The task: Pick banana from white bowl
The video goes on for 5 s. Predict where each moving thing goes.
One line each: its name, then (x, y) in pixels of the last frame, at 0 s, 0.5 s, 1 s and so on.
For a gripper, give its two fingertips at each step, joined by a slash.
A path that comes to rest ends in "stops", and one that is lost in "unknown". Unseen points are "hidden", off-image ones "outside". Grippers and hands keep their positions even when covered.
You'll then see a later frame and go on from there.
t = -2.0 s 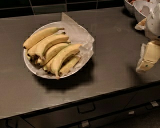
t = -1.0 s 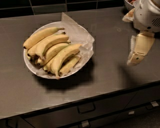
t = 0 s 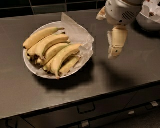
robot gripper: (97, 18)/(110, 58) (92, 17)/(105, 57) (82, 19)/(97, 58) (71, 18)/(88, 57) (70, 20)/(84, 56) (68, 23)/(80, 55) (68, 26)/(79, 55) (69, 28)/(79, 55) (70, 30)/(78, 56) (68, 34)/(76, 54) (68, 37)/(74, 55)

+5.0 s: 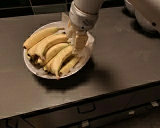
yellow banana: (63, 57) (63, 57) (63, 57) (63, 57) (63, 57) (63, 57) (63, 57) (62, 58) (62, 59) (63, 55) (67, 50)
robot gripper: (68, 37)/(74, 55) (67, 38)/(74, 55) (67, 39)/(74, 56) (68, 41)/(74, 57) (69, 42)/(75, 58) (70, 44)/(75, 58) (70, 45)/(74, 57) (71, 46)/(75, 56) (72, 47)/(75, 56) (71, 40)/(75, 51) (73, 33)/(77, 44)

